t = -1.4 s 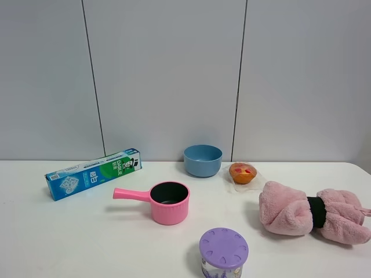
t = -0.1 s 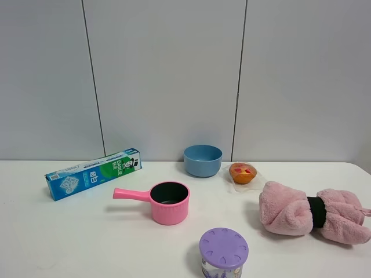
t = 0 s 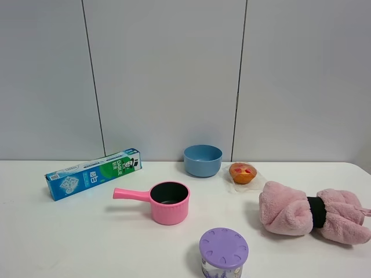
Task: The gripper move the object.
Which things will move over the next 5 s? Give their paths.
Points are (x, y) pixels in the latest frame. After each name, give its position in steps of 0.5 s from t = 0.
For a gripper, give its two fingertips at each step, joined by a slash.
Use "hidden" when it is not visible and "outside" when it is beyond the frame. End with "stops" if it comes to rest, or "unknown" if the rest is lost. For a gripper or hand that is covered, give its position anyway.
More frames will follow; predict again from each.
rolled pink towel with black band: (313, 213) (313, 213) (313, 213) (313, 213) (313, 213) (313, 213) (313, 213) (313, 213) (288, 136) (160, 63) (67, 145)
black robot gripper: outside outside outside outside (361, 175)/(368, 166) (335, 202)/(338, 190) (315, 235)/(317, 216) (308, 231)/(310, 221) (274, 149)/(278, 143) (139, 67)/(153, 65) (51, 139)/(73, 140)

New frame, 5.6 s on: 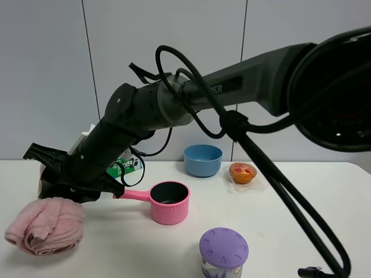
rolled pink towel with black band: (48, 210) (55, 229) (50, 230) (51, 228) stops
black robot gripper: (40, 201)/(64, 203) (48, 221)/(74, 224) outside outside outside (278, 78)/(332, 65) outside outside outside outside outside

